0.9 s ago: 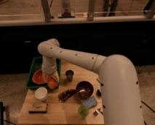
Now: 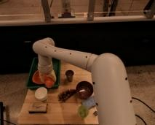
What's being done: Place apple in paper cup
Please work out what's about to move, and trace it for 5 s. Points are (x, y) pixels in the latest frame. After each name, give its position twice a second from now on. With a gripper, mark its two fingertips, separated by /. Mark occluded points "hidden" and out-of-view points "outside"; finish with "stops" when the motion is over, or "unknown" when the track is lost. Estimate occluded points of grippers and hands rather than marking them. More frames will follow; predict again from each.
red apple: (49, 82) (46, 83) (42, 83) (39, 84) (37, 86) (36, 87) (34, 89) (38, 91) (41, 94) stops
robot's right gripper: (46, 83)/(45, 83) (43, 83)/(42, 83) (38, 84)/(37, 85) (36, 85)/(35, 85) (35, 87)/(33, 87) (39, 89)/(28, 90) (43, 89)/(23, 90) (44, 88)/(23, 90) (44, 87)/(24, 89) (45, 86)/(24, 88) (44, 84)/(24, 87)

